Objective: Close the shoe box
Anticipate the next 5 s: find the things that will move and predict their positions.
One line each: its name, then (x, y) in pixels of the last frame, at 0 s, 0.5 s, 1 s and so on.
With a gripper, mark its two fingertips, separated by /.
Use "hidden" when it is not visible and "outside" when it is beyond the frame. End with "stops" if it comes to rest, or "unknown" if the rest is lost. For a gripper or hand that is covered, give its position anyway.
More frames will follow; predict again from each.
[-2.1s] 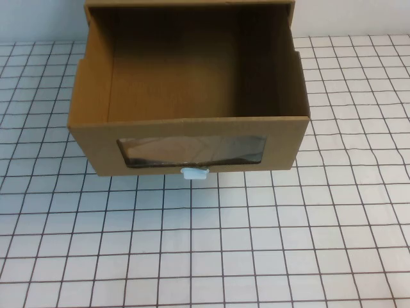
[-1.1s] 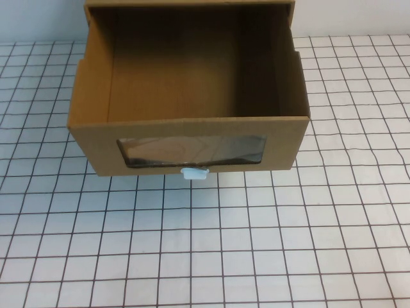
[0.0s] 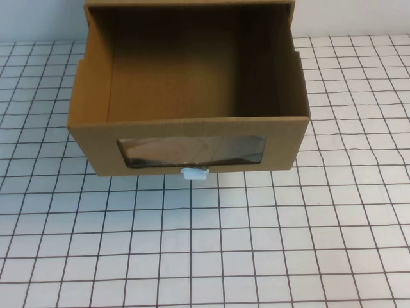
brown cardboard shoe box drawer: (189, 89) (189, 89) (189, 89) (189, 89) (189, 89) (190, 83) (190, 75) (191, 67) (191, 57) (190, 55) (190, 50)
right gripper: outside outside outside outside (252, 155)/(255, 144) (234, 146)/(236, 135) (202, 130)/(204, 121) (171, 114)/(172, 107) (171, 96)/(172, 90) (171, 92)/(172, 86) (177, 84)/(178, 78)

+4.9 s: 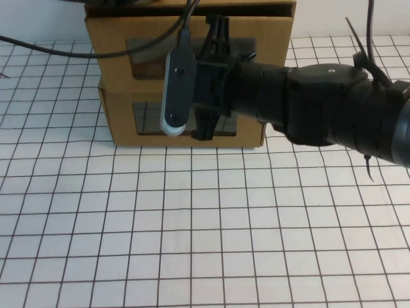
right gripper: (174, 87)/(176, 81) (190, 71)/(190, 65) (206, 56)/(204, 49) (222, 40)/(218, 33) outside outside outside outside outside outside outside

